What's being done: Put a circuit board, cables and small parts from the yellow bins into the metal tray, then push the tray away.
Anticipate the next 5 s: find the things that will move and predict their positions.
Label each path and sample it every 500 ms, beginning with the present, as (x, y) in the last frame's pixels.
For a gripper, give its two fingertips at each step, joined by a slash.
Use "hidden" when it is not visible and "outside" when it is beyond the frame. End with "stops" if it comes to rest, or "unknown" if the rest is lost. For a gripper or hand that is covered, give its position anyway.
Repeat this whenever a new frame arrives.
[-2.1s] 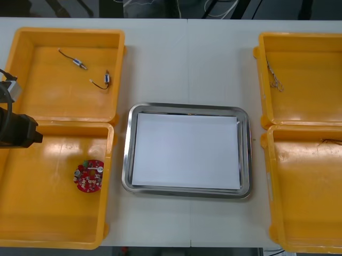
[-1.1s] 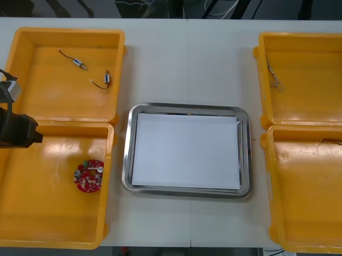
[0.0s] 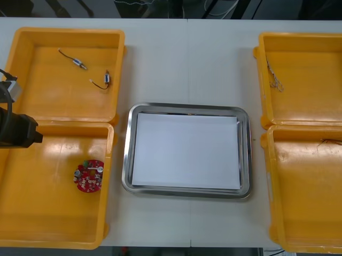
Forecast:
robot's left gripper: (40, 140)/(20, 140) (40, 140)/(20, 140) (40, 140)/(20, 140) (40, 140)/(20, 140) (40, 140)/(20, 140) (40, 140)/(20, 140) (37, 148)/(17, 149) (34, 154)/(13, 155) (55, 159)/(35, 159) (71, 164)/(52, 162) (83, 166)/(65, 164)

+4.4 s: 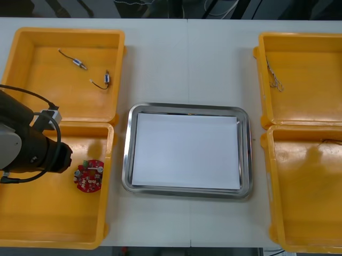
red round circuit board: (90, 176) (90, 176) (90, 176) (90, 176) (90, 176) (90, 176) (77, 177) (60, 172) (54, 172) stops
multicoloured wire harness: (338, 143) (338, 143) (338, 143) (338, 143) (338, 143) (338, 143) (338, 143) (338, 143) (336, 144) (328, 148) (320, 154)
robot's left gripper: (68, 163)/(49, 162) (81, 165)/(63, 163) (87, 169)/(70, 168) (87, 171)/(70, 170) (84, 173)/(76, 172) (82, 172)/(77, 171) (69, 173)/(63, 172) (51, 165)/(45, 165) (43, 169)/(38, 170) (48, 170)/(42, 170) (53, 169)/(36, 169)
robot's right gripper: outside outside outside outside outside outside outside outside outside outside (337, 174)/(338, 175)

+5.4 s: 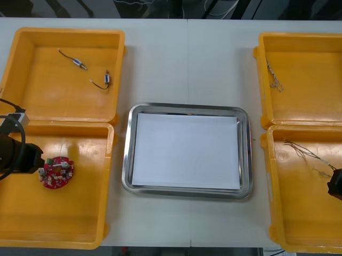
red round circuit board: (56, 172) (56, 172) (56, 172) (56, 172) (56, 172) (56, 172) (56, 172) (54, 177) (54, 178) (44, 179) (40, 170)
multicoloured wire harness: (317, 161) (318, 168) (320, 174) stops
robot's left gripper: (42, 164)/(23, 165) (41, 154)/(22, 155) (47, 150)/(29, 151) (56, 149)/(39, 150) (58, 156)/(41, 157) (58, 157)/(41, 158) (58, 158)/(42, 159) (56, 162)/(45, 163) (52, 163)/(50, 163) (42, 162)/(40, 162) (38, 152)/(35, 152)
robot's right gripper: (330, 191)/(331, 191) (332, 204)/(333, 205) outside outside (341, 211)/outside outside outside outside (340, 168)/outside (326, 171)/(340, 162) (319, 173)/(332, 163)

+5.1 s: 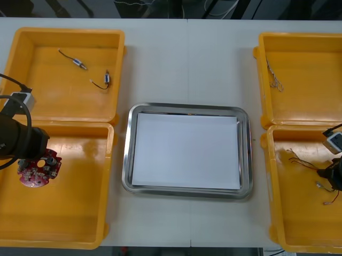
red round circuit board: (40, 167) (72, 154) (113, 153) (147, 153) (153, 162) (153, 164) stops
multicoloured wire harness: (319, 174) (319, 174) (321, 172) (329, 168) (338, 158) (331, 159) (323, 160) (292, 160) (263, 161) (245, 165) (230, 169)
robot's left gripper: (39, 149)/(36, 149) (67, 136)/(64, 136) (112, 134)/(110, 134) (146, 136)/(143, 136) (151, 148)/(149, 148) (151, 150)/(149, 150) (158, 147)/(141, 147) (158, 136)/(141, 138) (132, 115)/(114, 120) (92, 94)/(73, 101) (64, 86)/(43, 90)
robot's right gripper: (318, 172)/(331, 162) (316, 172)/(329, 163) (323, 171)/(323, 171) (338, 168)/(338, 168) outside outside (334, 155)/(334, 155) (298, 152)/(298, 151) (264, 152)/(264, 152) (247, 159)/(247, 158) (230, 160)/(230, 160)

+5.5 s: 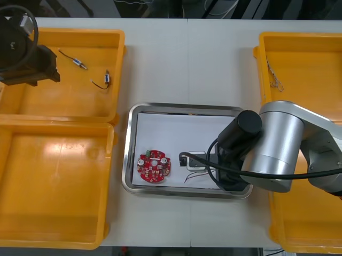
multicoloured wire harness: (216, 174) (210, 170) stops
small solenoid with black lead: (104, 81) (104, 81) (104, 81) (104, 81) (104, 81) (104, 81) (104, 81) (105, 82) (100, 85) (76, 84) (71, 86)
robot's left gripper: (58, 80)/(39, 84) (63, 74)/(46, 76) (78, 75)/(62, 79) (85, 75)/(70, 79) (98, 83)/(85, 87) (103, 84)/(89, 88) (97, 86)/(95, 86) (96, 86)/(96, 86) (86, 86)/(85, 86) (62, 82)/(61, 82) (60, 85)/(56, 86)
robot's right gripper: (219, 169)/(219, 169) (211, 166)/(211, 161) (211, 173)/(211, 155) (226, 166)/(226, 147) (235, 130)/(241, 110) (261, 99)/(274, 83) (308, 80)/(326, 68) (328, 82)/outside (323, 89)/(341, 83) (299, 82)/(315, 78) (284, 79)/(299, 75)

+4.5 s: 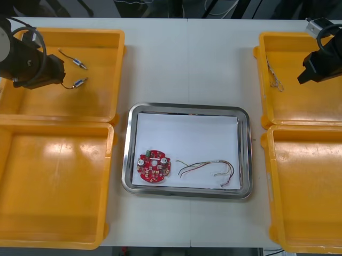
small solenoid with black lead: (76, 84) (71, 86) (70, 86) (70, 86) (70, 86) (70, 86) (70, 86) (70, 86) (69, 85) (67, 82) (57, 73)
thin white cable: (274, 77) (274, 77) (274, 77) (274, 77) (274, 77) (274, 77) (274, 77) (275, 76) (286, 75) (300, 74) (315, 82)
robot's left gripper: (62, 82)/(61, 82) (60, 85)/(56, 86) (67, 85)/(53, 90) (63, 90)/(47, 92) (67, 86)/(52, 83) (69, 86)/(55, 80) (82, 88)/(69, 82) (83, 93)/(70, 87) (78, 90)/(74, 88) (75, 86)/(71, 84) (66, 76)/(61, 74)
robot's right gripper: (299, 82)/(315, 78) (284, 79)/(299, 75) (281, 84)/(296, 80) (278, 86)/(292, 81) (276, 89)/(289, 85) (271, 92)/(285, 87) (277, 89)/(279, 89) (279, 90)/(279, 90) (297, 89)/(298, 89) (316, 88)/(316, 88) (331, 97)/(331, 97)

